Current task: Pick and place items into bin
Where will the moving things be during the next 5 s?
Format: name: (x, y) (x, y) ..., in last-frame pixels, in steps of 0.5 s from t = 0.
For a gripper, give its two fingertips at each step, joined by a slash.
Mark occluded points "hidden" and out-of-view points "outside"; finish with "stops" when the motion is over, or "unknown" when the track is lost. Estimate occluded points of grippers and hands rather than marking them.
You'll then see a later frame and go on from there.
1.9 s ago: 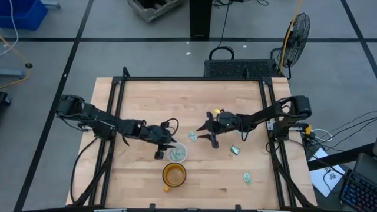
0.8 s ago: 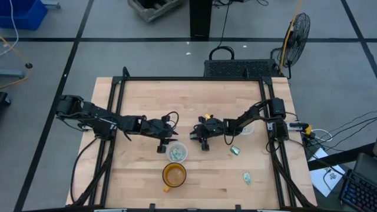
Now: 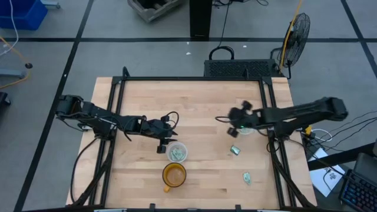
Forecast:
light green wrapped candy: (247, 178) (247, 178) (247, 178) (247, 178) (247, 178) (247, 178) (247, 178) (246, 179) (237, 176) (227, 156) (233, 122)
robot's left gripper: (178, 135)/(177, 140) (178, 135)/(177, 140) (178, 135)/(178, 140) (179, 135)/(179, 140) (180, 134)/(180, 140) (181, 134)/(180, 140) (182, 134)/(181, 139) (182, 134)/(181, 139) (182, 133)/(181, 138) (184, 130)/(183, 135) (185, 123)/(184, 129)
robot's right gripper: (227, 117)/(229, 115) (241, 128)/(243, 124) (229, 134)/(229, 129) (225, 152)/(224, 148) (235, 158)/(236, 154) (252, 176)/(255, 175) (249, 175)/(252, 174) (245, 177)/(248, 176) (245, 177)/(245, 177) (225, 156)/(225, 156) (232, 124)/(232, 124)

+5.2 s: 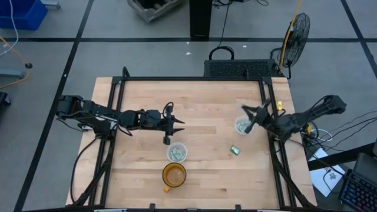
light green wrapped candy: (240, 106) (237, 98) (236, 117) hidden hidden hidden (242, 124) (242, 124) (242, 124) (242, 124) hidden
shiny green rectangular candy: (235, 150) (235, 150) (235, 150) (235, 150) (235, 150) (235, 150) (235, 150) (235, 150) (234, 150) (228, 146) (226, 145)
robot's right gripper: (242, 106)/(242, 106) (239, 97)/(239, 97) (237, 114)/(237, 114) (242, 119)/(242, 119) (243, 123)/(243, 123) (240, 124)/(242, 121) (229, 147)/(229, 145) (234, 155)/(234, 155) (234, 151)/(234, 151) (218, 142)/(218, 142) (211, 121)/(211, 121)

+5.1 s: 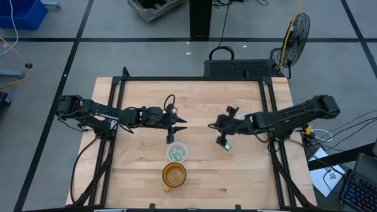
shiny green rectangular candy: (226, 145) (220, 139) (213, 133) (211, 130) (210, 130) (211, 130) (211, 130) (201, 134) (184, 142) (176, 149) (176, 151)
robot's left gripper: (187, 122)/(187, 128) (187, 123)/(187, 128) (187, 123)/(187, 128) (188, 120)/(188, 125) (203, 122)/(204, 127) (207, 124)/(208, 128) (207, 126)/(208, 130) (206, 125)/(206, 126) (180, 129)/(180, 130) (175, 146)/(175, 148) (173, 145)/(173, 147)
robot's right gripper: (212, 124)/(212, 124) (229, 146)/(229, 146) (218, 141)/(218, 141) (206, 111)/(206, 111) (211, 100)/(211, 100) stops

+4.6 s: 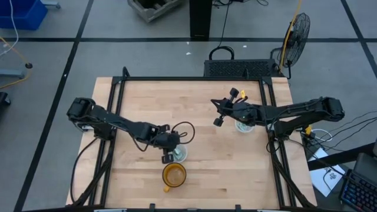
robot's left gripper: (175, 146)/(175, 148) (170, 139)/(170, 141) (138, 97)/(139, 99) (136, 108)/(137, 109) (151, 118)/(152, 119) (140, 110)/(141, 111) (128, 103)/(129, 105) (146, 124)/(146, 126) (146, 128)/(146, 130) stops
robot's right gripper: (212, 100)/(212, 100) (213, 99)/(213, 99) (225, 97)/(225, 97) (230, 112)/(230, 112) (231, 119)/(231, 119) (236, 120)/(236, 120) (237, 117)/(237, 117) (236, 117)/(236, 117) stops

